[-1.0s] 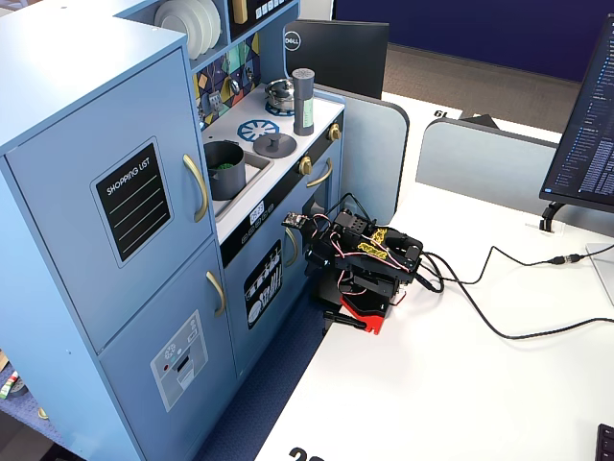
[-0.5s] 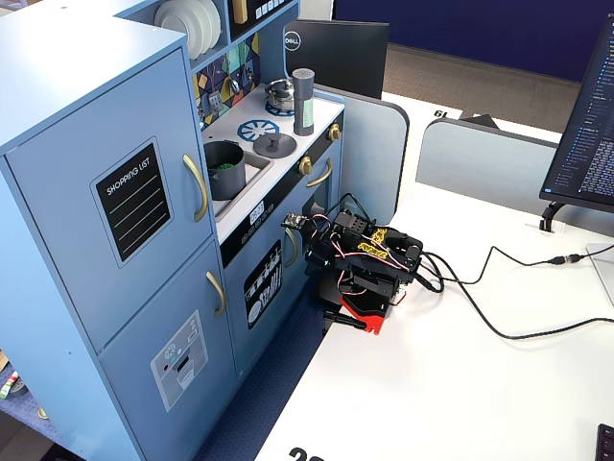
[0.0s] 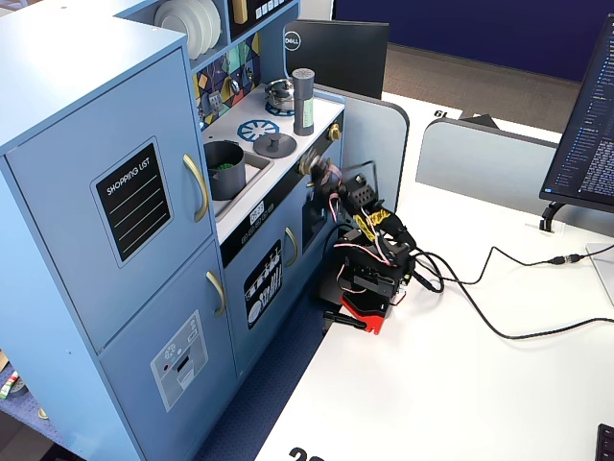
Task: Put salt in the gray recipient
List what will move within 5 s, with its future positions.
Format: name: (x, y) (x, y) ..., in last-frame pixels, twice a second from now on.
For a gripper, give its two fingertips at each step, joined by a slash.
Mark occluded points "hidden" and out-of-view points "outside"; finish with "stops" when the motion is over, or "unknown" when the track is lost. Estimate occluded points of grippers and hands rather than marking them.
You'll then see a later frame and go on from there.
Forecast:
gray salt shaker: (303, 102) (303, 102) (303, 102) (303, 102) (302, 98) (280, 103) (243, 116) (219, 122) (214, 122) (209, 126) (206, 121)
black robot gripper: (303, 212)/(312, 208) (296, 133)/(322, 128) (285, 112)/(316, 108) (279, 105)/(312, 100) (283, 97)/(310, 94) (265, 106)/(281, 96) (231, 126)/(235, 102) (207, 136)/(207, 103) (200, 135)/(204, 102) (198, 138)/(198, 107) (195, 134)/(196, 101)

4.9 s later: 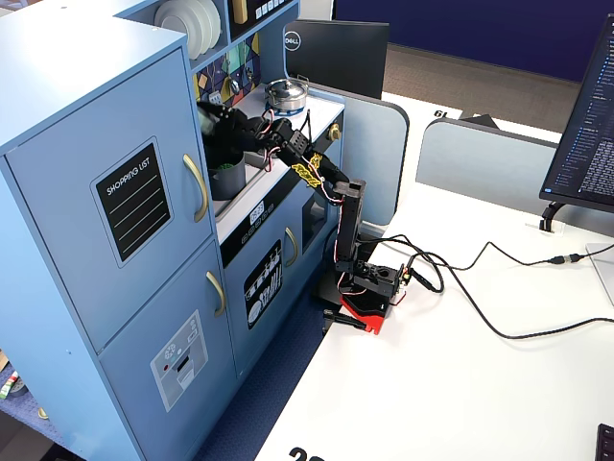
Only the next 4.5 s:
gray salt shaker: (206, 122) (205, 118) (219, 116) (268, 67) (298, 78) (301, 90) (304, 101) stops
black robot gripper: (196, 134)/(197, 103) (193, 130)/(196, 95) (207, 124)/(212, 102) (255, 63)/(275, 64) (284, 76)/(307, 72) (286, 86)/(309, 83) (287, 96)/(312, 94) (288, 137)/(311, 138) (289, 179)/(311, 181) (290, 204)/(311, 207)

